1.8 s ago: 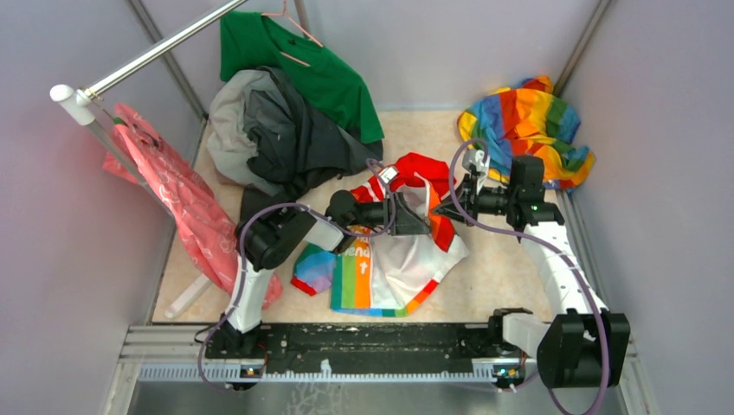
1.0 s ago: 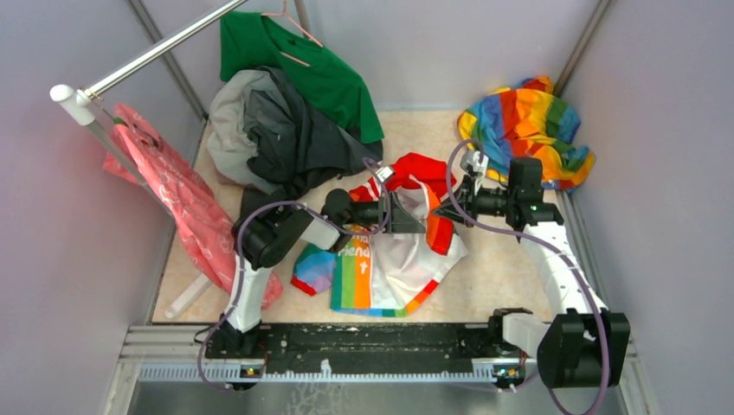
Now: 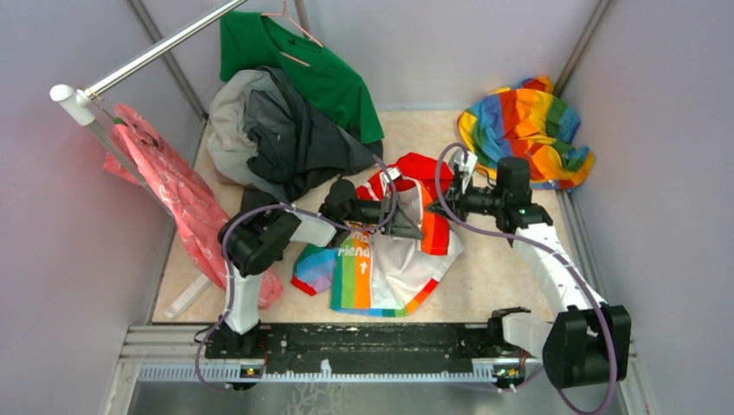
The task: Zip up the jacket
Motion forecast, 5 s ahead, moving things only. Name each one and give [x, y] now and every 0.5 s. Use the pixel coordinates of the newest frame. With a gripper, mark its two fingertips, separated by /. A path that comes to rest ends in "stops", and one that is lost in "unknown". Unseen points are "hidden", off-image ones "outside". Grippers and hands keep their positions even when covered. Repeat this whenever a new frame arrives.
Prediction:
robot's left gripper: [422, 236]/[422, 236] [413, 230]/[413, 230] [411, 229]/[411, 229] [402, 231]/[402, 231] [413, 231]/[413, 231] [424, 238]/[424, 238] [418, 238]/[418, 238] [406, 241]/[406, 257] [407, 212]/[410, 231] [420, 207]/[421, 215] [429, 210]/[429, 210]
robot's right gripper: [425, 206]/[425, 205] [423, 211]/[423, 211] [406, 217]/[406, 217] [410, 217]/[410, 217] [415, 212]/[415, 212] [415, 212]/[415, 212] [421, 212]/[421, 212] [419, 212]/[419, 212] [420, 222]/[420, 222] [421, 224]/[421, 223] [426, 222]/[427, 216]

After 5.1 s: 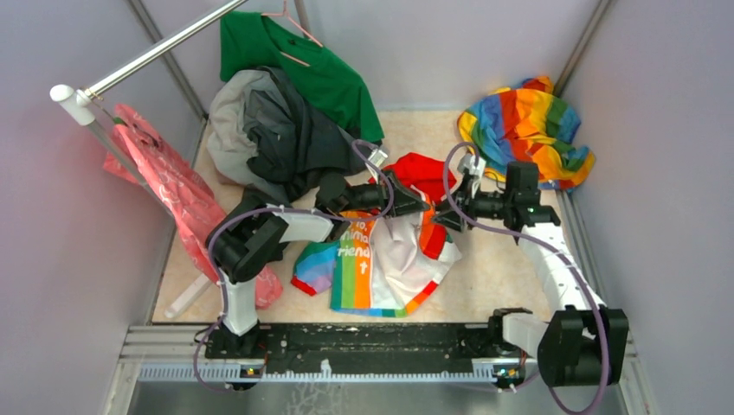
robot's left gripper: [430, 205]/[430, 205] [435, 168]/[435, 168] [436, 167]/[436, 167] [439, 169]/[439, 169] [438, 168]/[438, 168] [439, 169]/[439, 169] [434, 166]/[434, 166] [426, 167]/[426, 167] [415, 173]/[415, 173] [416, 166]/[416, 166] [415, 162]/[415, 162]
robot's right gripper: [431, 217]/[435, 208] [423, 227]/[425, 210] [417, 229]/[423, 211] [418, 212]/[426, 201] [418, 205]/[424, 196] [420, 200]/[422, 196] [420, 200]/[420, 200] [419, 200]/[419, 200] [418, 206]/[418, 206] stops

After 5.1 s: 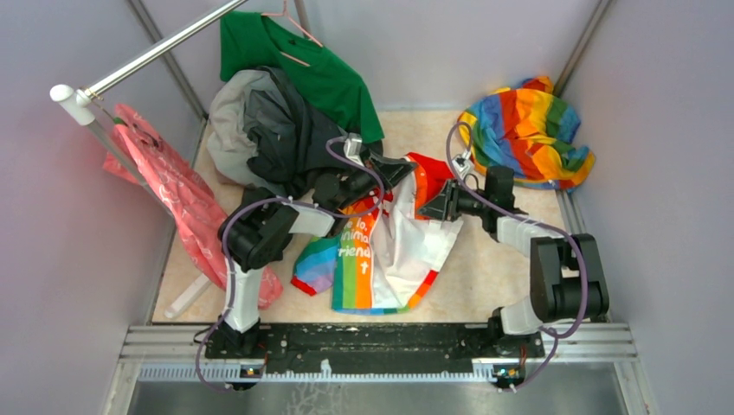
robot's left gripper: [415, 162]/[415, 162] [424, 164]/[424, 164] [431, 167]/[431, 167] [430, 163]/[430, 163] [428, 161]/[428, 161] [409, 156]/[409, 156] [414, 171]/[414, 171] [414, 174]/[414, 174] [406, 159]/[406, 159] [393, 163]/[393, 163] [382, 147]/[382, 147]
robot's right gripper: [416, 210]/[419, 209] [413, 214]/[421, 205] [416, 205]/[418, 201] [416, 209]/[417, 204] [417, 204]/[417, 204] [416, 204]/[416, 204] [412, 208]/[412, 208] [415, 211]/[415, 211] [403, 212]/[404, 212] [414, 206]/[414, 206] [392, 244]/[393, 243]

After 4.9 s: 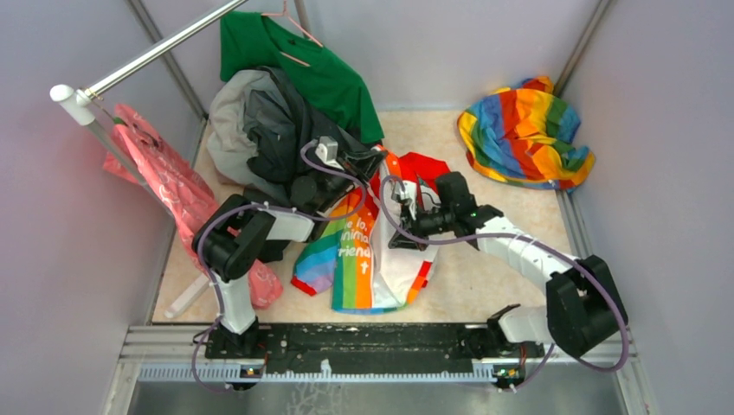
robot's left gripper: [385, 149]/[385, 149] [386, 150]/[386, 150] [413, 147]/[413, 147] [419, 152]/[419, 152] [425, 159]/[425, 159] [428, 158]/[428, 158] [432, 161]/[432, 161] [434, 162]/[434, 162] [418, 160]/[418, 160] [398, 156]/[398, 156] [395, 174]/[398, 177]
robot's right gripper: [389, 244]/[389, 243] [408, 227]/[412, 216] [407, 225]/[410, 209] [408, 215]/[414, 200] [414, 203]/[422, 190] [417, 199]/[420, 194] [417, 200]/[420, 195] [417, 199]/[417, 199] [414, 204]/[414, 203] [402, 204]/[402, 204] [406, 214]/[406, 214]

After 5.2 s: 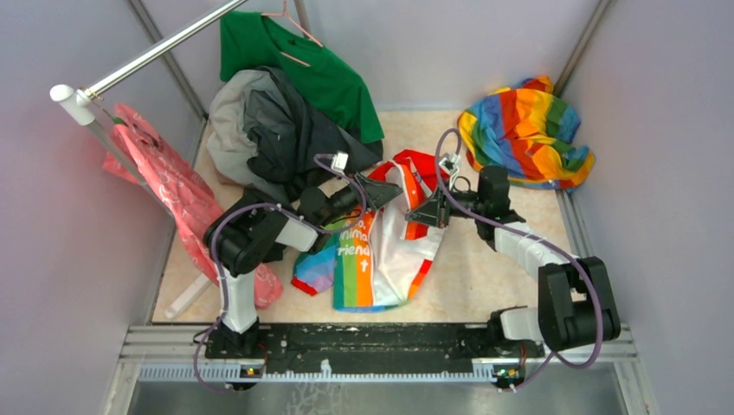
robot's left gripper: [398, 186]/[401, 189] [406, 201]/[409, 204] [411, 208]/[411, 208] [409, 204]/[409, 204] [406, 211]/[406, 211] [395, 198]/[395, 198] [391, 191]/[391, 191] [396, 178]/[397, 180] [375, 184]/[380, 189] [395, 223]/[403, 226] [400, 238]/[410, 239]
robot's right gripper: [406, 215]/[406, 215] [406, 223]/[406, 223] [405, 224]/[406, 224] [400, 230]/[400, 230] [398, 235]/[398, 235] [398, 248]/[398, 248] [399, 249]/[399, 249] [409, 239]/[409, 238] [419, 241]/[419, 241] [423, 254]/[423, 253] [423, 254]/[423, 254]

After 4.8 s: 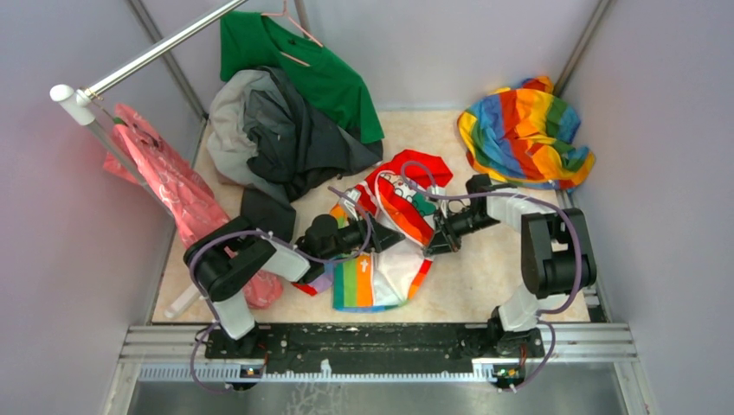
robot's left gripper: [395, 234]/[404, 236] [409, 237]/[416, 236] [416, 227]/[416, 227] [414, 228]/[414, 228] [416, 224]/[416, 224] [421, 214]/[421, 214] [425, 214]/[425, 214] [426, 214]/[426, 214] [417, 218]/[419, 219] [379, 205]/[383, 206] [402, 187]/[402, 187]
robot's right gripper: [423, 254]/[423, 254] [423, 255]/[423, 254] [428, 253]/[428, 253] [430, 256]/[430, 253] [433, 252]/[433, 237] [435, 230]/[441, 210] [433, 222]/[444, 205] [433, 223]/[438, 215] [431, 226]/[432, 226] [441, 250]/[441, 250] [459, 257]/[459, 257]

